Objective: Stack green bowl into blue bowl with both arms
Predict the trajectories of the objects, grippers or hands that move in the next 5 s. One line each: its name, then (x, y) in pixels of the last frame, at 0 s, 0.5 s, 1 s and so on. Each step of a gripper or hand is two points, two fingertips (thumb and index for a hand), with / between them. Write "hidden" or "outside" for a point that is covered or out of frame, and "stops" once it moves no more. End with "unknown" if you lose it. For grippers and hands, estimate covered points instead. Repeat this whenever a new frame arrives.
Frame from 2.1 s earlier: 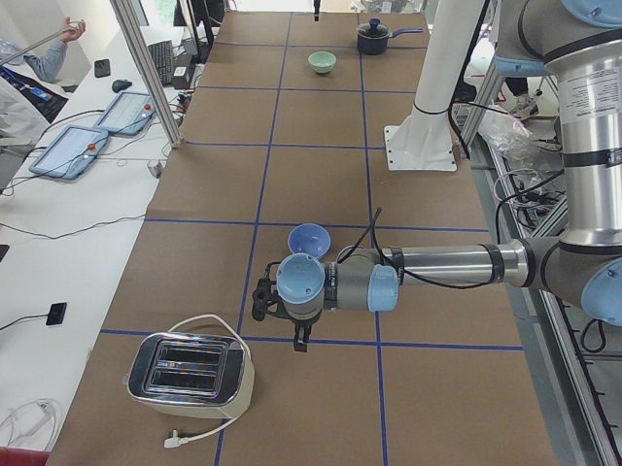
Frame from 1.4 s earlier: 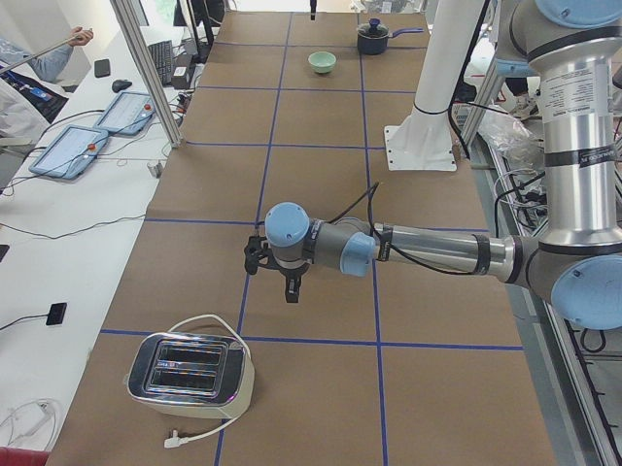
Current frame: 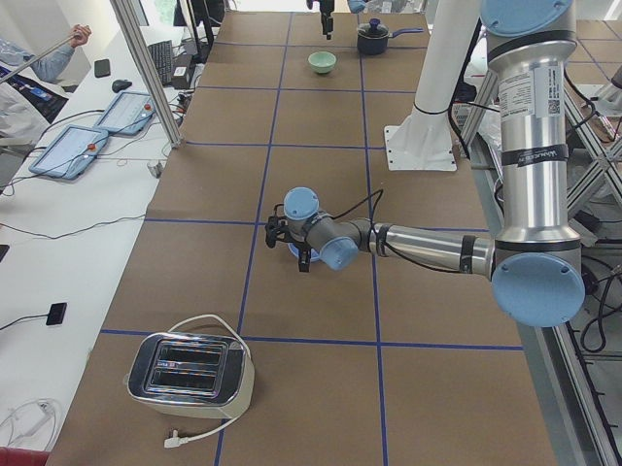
blue bowl: (309, 241) (309, 241) (309, 241) (309, 241) (309, 241) (309, 241) (309, 241) (309, 238) (308, 234) (303, 217) (297, 200)
human hand on the left: outside outside (119, 80)/(130, 83) (120, 79)/(131, 83) (120, 79)/(132, 83) (121, 79)/(132, 83) (121, 79)/(132, 83) (142, 63)/(152, 66) (161, 48)/(170, 51) (147, 59)/(157, 62) (134, 69)/(144, 73)
human hand on the right: (78, 27)/(88, 29) (73, 23)/(84, 24) (69, 19)/(79, 20) (69, 19)/(80, 20) (74, 22)/(85, 24) (77, 25)/(89, 26) (78, 25)/(90, 27) (81, 28)/(94, 31) (85, 31)/(97, 34) stops
robot's left gripper: (305, 267)/(308, 241) (307, 263)/(309, 239) (306, 263)/(308, 243) (307, 266)/(309, 247) (309, 267)/(310, 251) (308, 266)/(309, 252) (307, 265)/(308, 253) (307, 255)/(307, 254) (307, 252)/(307, 251) (305, 245)/(305, 244) (307, 230)/(307, 229)
robot's right gripper: (330, 40)/(326, 35) (330, 45)/(327, 40) (327, 50)/(324, 46) (326, 51)/(323, 47) (325, 52)/(322, 50) (323, 55)/(320, 53) (322, 57)/(320, 55) (321, 57)/(320, 56) (319, 57)/(319, 56) stops

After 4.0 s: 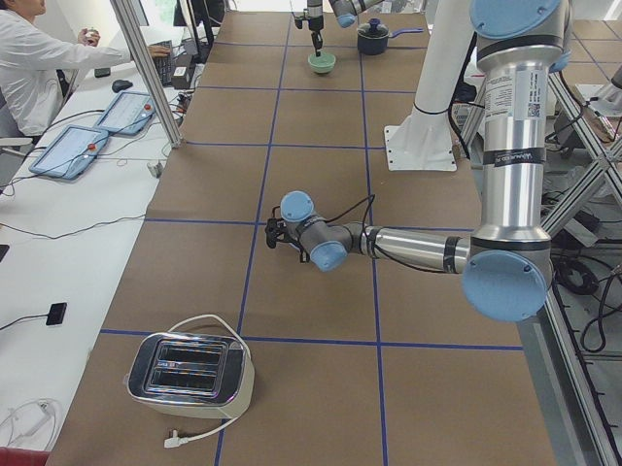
blue bowl: (308, 235) (303, 218) (298, 201) (293, 185) (297, 158) (299, 146) (301, 143) (302, 141) (302, 141) hidden hidden
green bowl: (322, 62) (319, 61) (317, 61) (314, 60) (298, 57) (291, 60) (290, 66) (291, 74) (295, 83) (298, 97) (300, 113)
human hand on the left: (162, 48)/(171, 50) (148, 58)/(158, 61) (135, 68)/(145, 72) (121, 79)/(132, 82) (121, 79)/(132, 83) (104, 78)/(115, 83) (79, 76)/(88, 83) (55, 83)/(63, 89) (34, 98)/(42, 105) (20, 102)/(27, 109) (14, 97)/(21, 103)
human hand on the right: (85, 31)/(97, 34) (85, 31)/(97, 34) (85, 31)/(98, 34) (86, 31)/(98, 34) (86, 31)/(98, 34) (81, 28)/(94, 31) (75, 22)/(87, 25) (71, 18)/(83, 21) (71, 14)/(83, 18) (78, 28)/(88, 32) (90, 53)/(96, 58)
robot's left gripper: (307, 252)/(307, 251) (305, 245)/(305, 244) (307, 231)/(307, 230) (298, 197)/(297, 196) (303, 168)/(303, 167) (308, 156)/(308, 155) (307, 152)/(307, 151) (307, 152)/(307, 151) (306, 154)/(304, 147) (297, 163)/(296, 144) (288, 176)/(289, 156)
robot's right gripper: (319, 57)/(319, 56) (316, 57)/(316, 57) (315, 57)/(315, 57) (312, 56)/(311, 56) (297, 52)/(297, 52) (287, 53)/(287, 53) (288, 60)/(288, 60) (290, 67)/(290, 67) (294, 75)/(294, 75) (300, 90)/(300, 89) (296, 107)/(295, 107)

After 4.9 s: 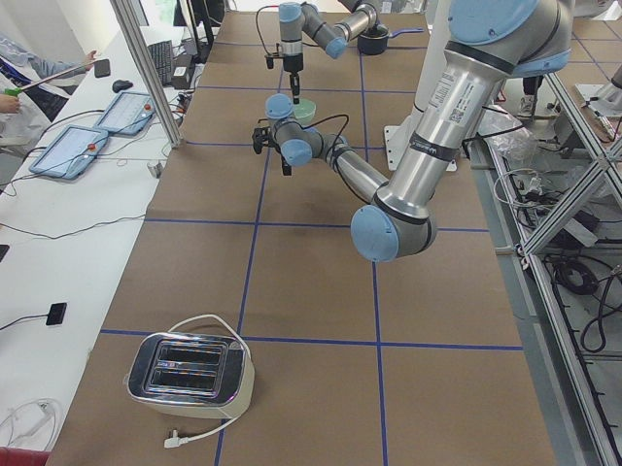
green bowl: (299, 112) (301, 119) (303, 127) (304, 131) stops
human hand on the left: (14, 96)/(20, 103) (18, 99)/(25, 106) (22, 102)/(29, 108) (24, 103)/(31, 110) (24, 103)/(31, 110) (20, 94)/(26, 101) (13, 79)/(17, 86) (13, 74)/(18, 82) (18, 80)/(26, 88) (14, 81)/(21, 89) (10, 82)/(17, 90)
human hand on the right: (90, 53)/(96, 58) (90, 52)/(96, 57) (90, 51)/(96, 57) (89, 50)/(96, 56) (89, 50)/(97, 56) (75, 36)/(84, 41) (55, 15)/(63, 17) (48, 21)/(57, 25) (58, 54)/(67, 62) (62, 68)/(71, 74) (66, 82)/(74, 86)
robot's left gripper: (289, 174)/(289, 154) (286, 178)/(287, 158) (286, 181)/(287, 160) (286, 181)/(286, 161) (286, 181)/(286, 161) (286, 181)/(286, 161) (277, 183)/(279, 161) (257, 203)/(263, 179) (258, 242)/(268, 217) (271, 275)/(280, 247) (275, 303)/(283, 271)
robot's right gripper: (296, 104)/(296, 104) (299, 118)/(299, 118) (302, 121)/(302, 121) (301, 121)/(301, 121) (302, 125)/(301, 122) (300, 120)/(297, 111) (285, 98)/(283, 90) (278, 71)/(277, 63) (285, 42)/(283, 33) (303, 24)/(301, 14) (314, 12)/(315, 4)

